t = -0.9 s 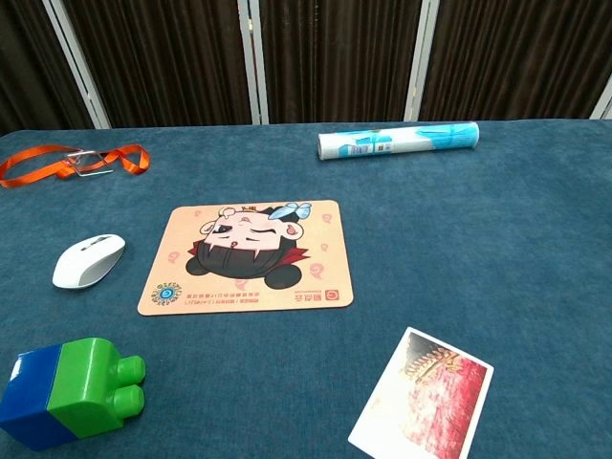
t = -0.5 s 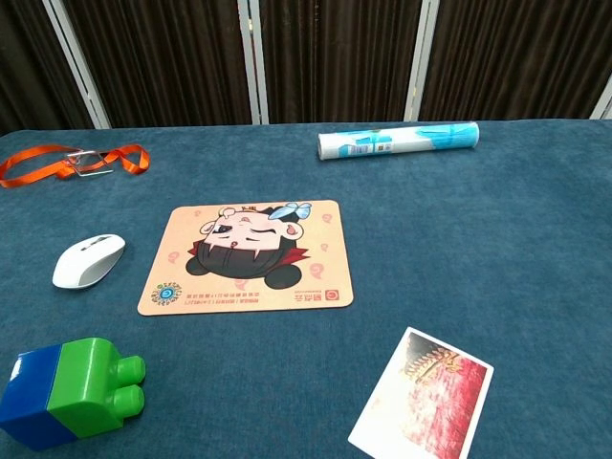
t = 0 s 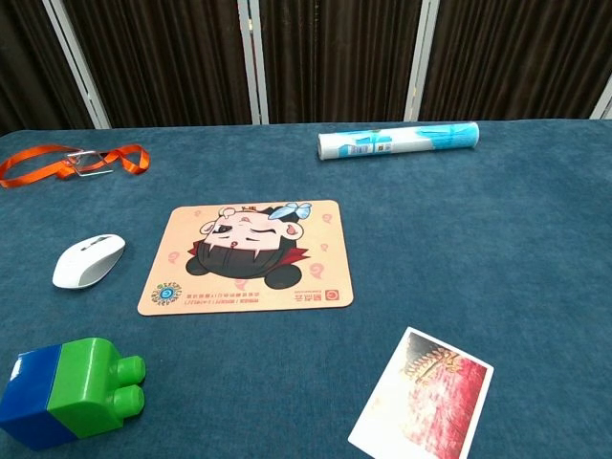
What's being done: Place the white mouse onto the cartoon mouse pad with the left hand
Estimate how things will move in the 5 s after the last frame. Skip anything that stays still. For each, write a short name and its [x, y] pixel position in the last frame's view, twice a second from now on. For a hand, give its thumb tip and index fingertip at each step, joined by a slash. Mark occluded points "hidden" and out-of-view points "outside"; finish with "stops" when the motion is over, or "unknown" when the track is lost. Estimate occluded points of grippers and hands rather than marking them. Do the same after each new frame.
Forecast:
left robot hand: outside outside outside [0, 163]/[53, 122] [0, 201]/[118, 178] [7, 224]/[129, 208] [24, 235]/[139, 213] [44, 251]/[155, 228] [59, 263]/[147, 250] [66, 269]/[129, 254] [67, 262]/[121, 249]

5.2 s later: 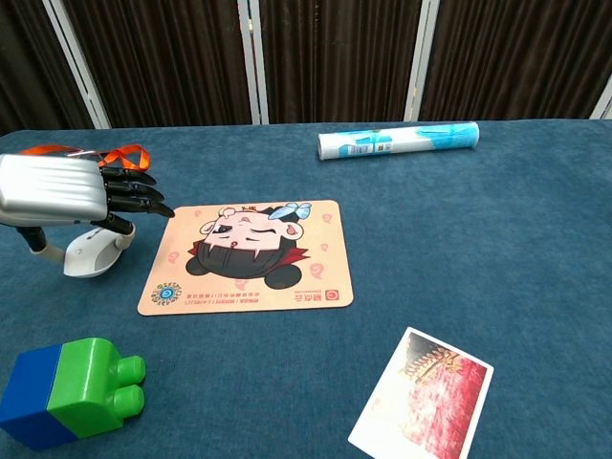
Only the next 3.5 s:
white computer mouse: [94, 251] [142, 221] [203, 239] [236, 244] [249, 238] stops
left robot hand: [66, 258]/[120, 246] [114, 227]/[164, 216] [177, 241]/[226, 234] [212, 250]/[260, 242] [218, 242]/[314, 216] [152, 213]/[254, 159] [65, 199]/[165, 116] outside

